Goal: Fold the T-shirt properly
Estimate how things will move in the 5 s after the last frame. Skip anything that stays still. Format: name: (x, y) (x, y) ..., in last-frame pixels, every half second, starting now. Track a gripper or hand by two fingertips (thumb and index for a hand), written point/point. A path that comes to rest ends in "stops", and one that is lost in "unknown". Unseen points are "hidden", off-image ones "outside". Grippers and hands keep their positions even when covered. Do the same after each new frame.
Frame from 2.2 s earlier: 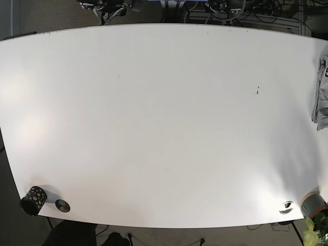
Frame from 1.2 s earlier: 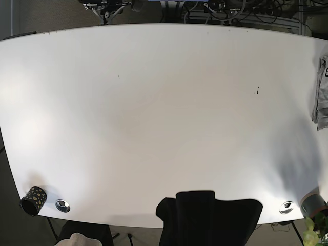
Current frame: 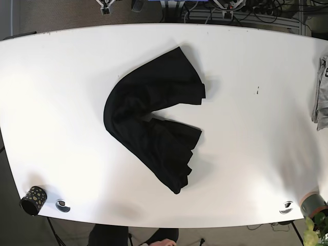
black printed T-shirt: (152, 116) (152, 116) (152, 116) (152, 116) (152, 116) (152, 116) (152, 116) (152, 116) (156, 118) (174, 121) (215, 121)
grey lettered T-shirt: (322, 94) (322, 94) (322, 94) (321, 95) (296, 128) (252, 218) hidden hidden hidden hidden hidden
hand on the right: (166, 240)/(175, 243) (219, 242)/(228, 244) (274, 181)/(279, 175) (324, 124)/(327, 110) (282, 153)/(292, 141) outside outside outside outside outside outside
robot's left gripper: outside outside outside (267, 18)/(244, 14) (267, 60)/(243, 56) (246, 79)/(215, 73) (215, 112)/(187, 98) (203, 107)/(180, 89) (195, 98)/(194, 97) (216, 117)/(215, 116) (286, 104)/(284, 103)
robot's right gripper: outside outside outside outside (80, 28)/(77, 28) (83, 57)/(76, 57) (87, 68)/(77, 68) (93, 72)/(82, 72) (93, 78)/(82, 78) (92, 87)/(81, 88) (120, 107)/(109, 109)

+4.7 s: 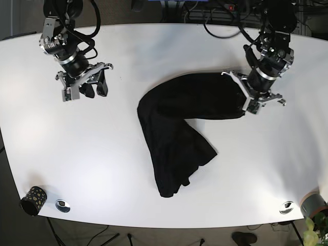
black printed T-shirt: (184, 122) (226, 116) (244, 107) (249, 102) (251, 100) (246, 99) (236, 98) (227, 98) (217, 96) (207, 95) (205, 94)
robot's left gripper: (238, 113)/(237, 112) (304, 92)/(303, 92) outside/(327, 70) (327, 58)/(326, 58) (325, 53)/(324, 53) (325, 53)/(323, 53) (327, 56)/(325, 56) outside (322, 90)/(321, 89) (316, 96)/(315, 96) (315, 94)/(314, 94)
robot's right gripper: (100, 96)/(89, 96) (131, 113)/(120, 115) (157, 142)/(136, 146) (173, 168)/(153, 170) (181, 158)/(162, 162) (198, 147)/(181, 150) (194, 149)/(193, 149) (165, 123)/(164, 123) (133, 95)/(129, 96) (121, 110)/(100, 112) (129, 110)/(109, 110)

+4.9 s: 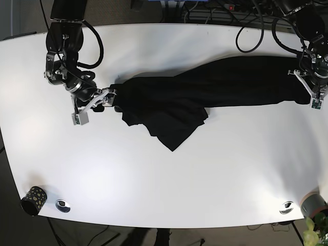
black printed T-shirt: (205, 94) (205, 94) (205, 93) (206, 92) (193, 136) (188, 204) (175, 177) (167, 139) (170, 112) (174, 100) (174, 97)
robot's left gripper: (315, 94)/(313, 94) (315, 94)/(314, 94) (315, 94)/(314, 94) (316, 100)/(315, 100) (304, 156)/(302, 156) (306, 215)/(305, 215) (293, 177)/(292, 177) (283, 126)/(282, 125) (289, 100)/(287, 99) (314, 92)/(301, 87) (322, 105)/(304, 97)
robot's right gripper: (123, 112)/(103, 111) (135, 104)/(115, 107) (129, 106)/(128, 106) (125, 100)/(125, 100) (100, 152)/(99, 152) (69, 226)/(69, 226) (71, 181)/(71, 181) (80, 122)/(80, 122) (87, 90)/(86, 90) (87, 69)/(86, 69) (90, 70)/(89, 71)

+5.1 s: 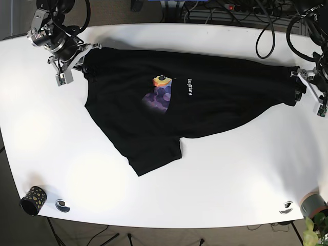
black printed T-shirt: (174, 97) (173, 98) (173, 98) (178, 108) (179, 123) (190, 121) (179, 112) (174, 104) stops
robot's left gripper: (317, 111)/(299, 103) (283, 132)/(266, 121) (268, 122)/(253, 112) (265, 115)/(265, 115) (274, 152)/(274, 151) (285, 180)/(285, 180) (284, 174)/(278, 169) (292, 174)/(274, 160) (323, 164)/(301, 160) (321, 148)/(299, 142) (291, 126)/(270, 118)
robot's right gripper: (89, 72)/(88, 72) (87, 77)/(87, 77) (88, 77)/(87, 77) (88, 78)/(87, 78) (88, 76)/(88, 76) (79, 75)/(78, 75) (72, 69)/(71, 69) (71, 65)/(54, 67) (75, 89)/(54, 90) (95, 114)/(75, 116) (97, 120)/(79, 121)

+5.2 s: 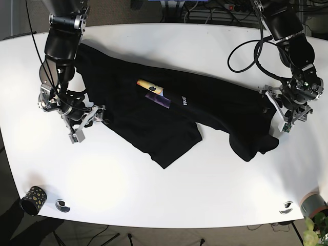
black printed T-shirt: (174, 104) (175, 103) (178, 92) (171, 87) (169, 86) (169, 86) (169, 86) (169, 86) (172, 85) (177, 111) (183, 156)
robot's left gripper: (285, 120)/(265, 112) (287, 102)/(267, 95) (296, 83)/(277, 75) (306, 79)/(285, 69) outside/(312, 82) (310, 92)/(290, 96) (288, 108)/(269, 108) (271, 113)/(259, 112) (266, 108)/(265, 108) (286, 112)/(285, 111) (293, 154)/(292, 154)
robot's right gripper: (109, 120)/(90, 123) (120, 120)/(109, 121) (114, 115)/(113, 115) (100, 110)/(99, 110) (98, 107)/(97, 107) (98, 108)/(97, 108) (99, 108)/(97, 108) (98, 107)/(97, 108) (98, 107)/(97, 107) (95, 108)/(94, 108) (78, 152)/(77, 152)

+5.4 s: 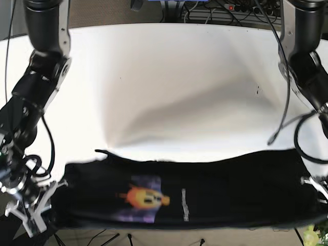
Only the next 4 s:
black printed T-shirt: (187, 192) (182, 161) (176, 130) (171, 104) (167, 94) (162, 89) stops
robot's left gripper: (310, 210)/(310, 210) (312, 203)/(311, 203) (291, 125)/(290, 124) (286, 86)/(286, 86) (291, 66)/(281, 62) (302, 78)/(287, 73) (262, 110)/(248, 101) (267, 85)/(253, 76) (283, 75)/(269, 66)
robot's right gripper: (54, 217)/(52, 217) (50, 218)/(48, 219) (65, 120)/(64, 120) (75, 77)/(74, 77) (79, 57)/(68, 60) (76, 47)/(64, 49) (84, 64)/(73, 68) (91, 55)/(79, 58) (78, 65)/(65, 67)

